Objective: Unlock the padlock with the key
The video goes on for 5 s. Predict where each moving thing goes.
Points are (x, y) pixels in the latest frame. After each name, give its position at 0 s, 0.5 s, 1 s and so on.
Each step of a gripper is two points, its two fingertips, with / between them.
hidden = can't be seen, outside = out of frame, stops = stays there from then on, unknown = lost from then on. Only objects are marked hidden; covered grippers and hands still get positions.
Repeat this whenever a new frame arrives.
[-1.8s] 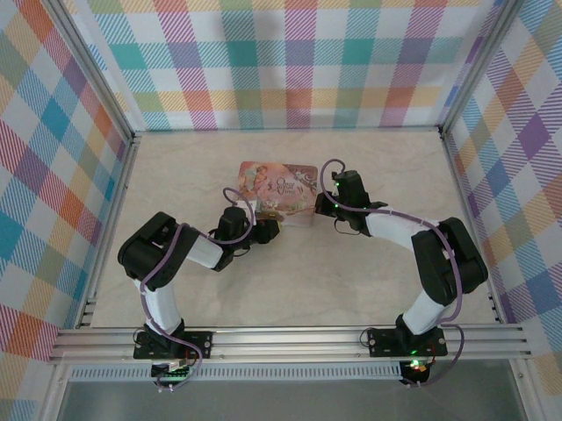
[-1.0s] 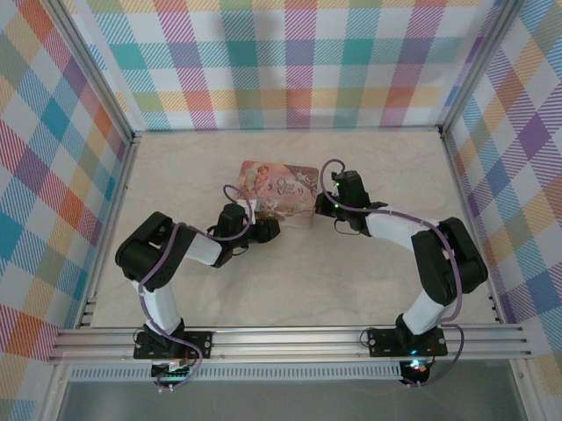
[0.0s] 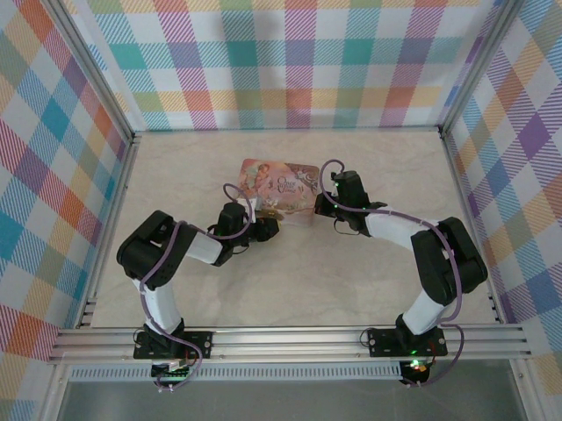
small padlock: (277, 219) (274, 221) (276, 221) (278, 221) (284, 218) (286, 217) (288, 216) stops
small silver key: hidden hidden hidden hidden (330, 203) (319, 214) (308, 224) (298, 229) (293, 229) stops
robot's left gripper: (276, 225)/(279, 224) (274, 228)/(276, 228) (277, 231)/(279, 231) (280, 228)/(281, 227) (284, 223)/(285, 222) (286, 221)/(287, 221) (287, 218)/(289, 217) stops
robot's right gripper: (317, 201)/(317, 201) (314, 196)/(314, 196) (307, 185)/(308, 186) (324, 188)/(325, 188) (334, 203)/(334, 203) (332, 219)/(332, 219) (312, 229)/(312, 229) (300, 234)/(300, 234) (295, 227)/(295, 227) (295, 225)/(295, 225) (295, 222)/(295, 222)

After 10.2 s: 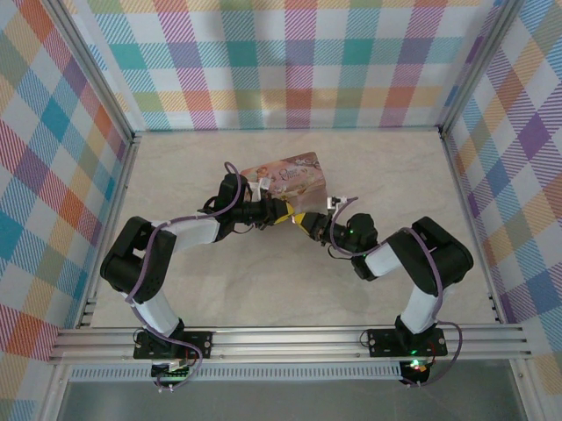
small padlock: (292, 212) (292, 212) (292, 211) (292, 210) (291, 208) (290, 205) (290, 201) (289, 198) (292, 210) (294, 219) (294, 222)
small silver key: (293, 218) (294, 219) (293, 218) (293, 216) (293, 213) (292, 209) (292, 205) (291, 201) (294, 213) (295, 223) (296, 227)
robot's left gripper: (292, 213)/(293, 212) (292, 213)/(293, 212) (292, 212)/(293, 211) (292, 211)/(293, 210) (291, 207)/(292, 206) (290, 204)/(291, 203) (289, 203)/(290, 202) (289, 198)/(290, 197) (289, 207)/(290, 207) (294, 220)/(295, 219) (294, 222)/(295, 221)
robot's right gripper: (296, 217)/(296, 217) (297, 219)/(297, 219) (296, 217)/(296, 217) (296, 215)/(296, 215) (296, 210)/(296, 210) (296, 207)/(296, 207) (294, 203)/(294, 204) (292, 197)/(292, 197) (294, 206)/(294, 209) (306, 227)/(307, 231) (300, 228)/(301, 231)

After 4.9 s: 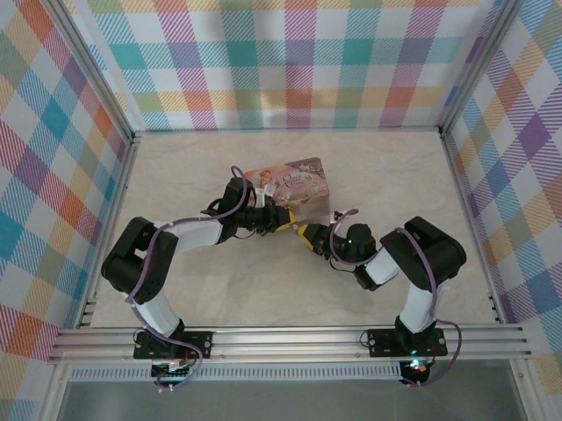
robot's left gripper: (294, 222)/(295, 221) (294, 222)/(295, 221) (294, 221)/(295, 220) (292, 224)/(293, 223) (291, 227)/(292, 226) (292, 226)/(293, 225) (292, 225)/(293, 224) (291, 225)/(293, 224) (289, 230)/(291, 229) (283, 238)/(290, 235) (271, 242)/(279, 239)
robot's right gripper: (300, 228)/(301, 232) (298, 221)/(298, 223) (296, 220)/(297, 220) (303, 233)/(305, 236) (303, 231)/(310, 232) (292, 235)/(303, 231) (287, 231)/(296, 227) (292, 230)/(292, 229) (290, 235)/(290, 235) (287, 243)/(287, 243) (285, 247)/(285, 246)

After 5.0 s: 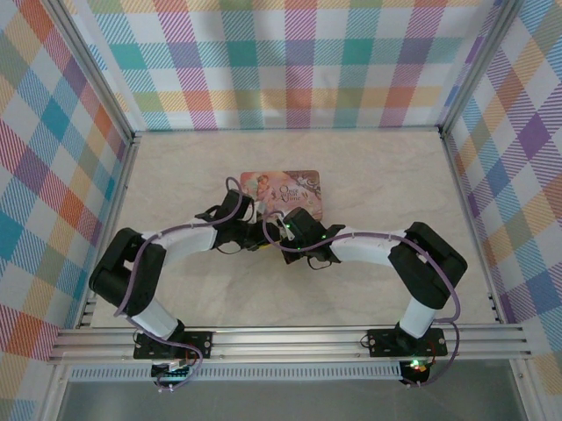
pink illustrated tin box: (281, 201) (281, 201) (281, 201) (288, 197) (289, 196) (290, 196) (291, 195) (292, 198) (292, 200) stops
robot's left gripper: (272, 242)/(279, 239) (241, 227)/(256, 220) (238, 216)/(252, 208) (247, 203)/(259, 196) stops
robot's right gripper: (285, 247)/(285, 246) (285, 247)/(285, 246) (282, 247)/(287, 244) (286, 239)/(297, 235) (287, 240)/(297, 236) (287, 237)/(295, 235) (292, 236)/(293, 235) (294, 240)/(295, 239) (294, 240)/(295, 239) (287, 237)/(287, 236) (287, 238)/(288, 237)

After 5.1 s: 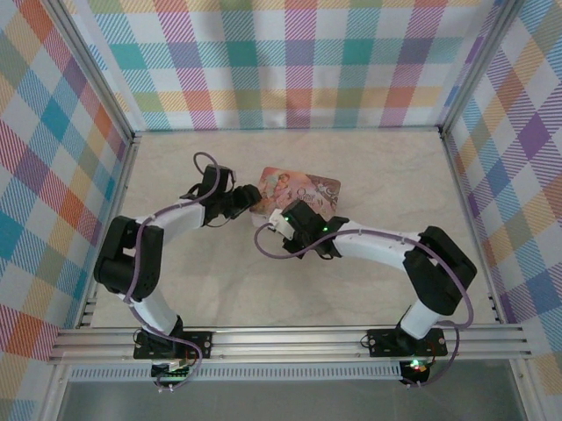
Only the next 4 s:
robot's left gripper: (246, 206)/(258, 197) (230, 211)/(245, 200) (215, 223)/(239, 209) (206, 227)/(231, 214) (206, 231)/(232, 218) (203, 228)/(229, 214) (173, 208)/(205, 199) (171, 213)/(200, 207) (172, 213)/(201, 207)
robot's right gripper: (288, 238)/(289, 237) (296, 235)/(297, 233) (346, 217)/(348, 216) (373, 229)/(374, 229) (370, 232)/(375, 233) (365, 212)/(393, 220) (384, 210)/(416, 217) (378, 208)/(409, 211) (376, 203)/(406, 205)

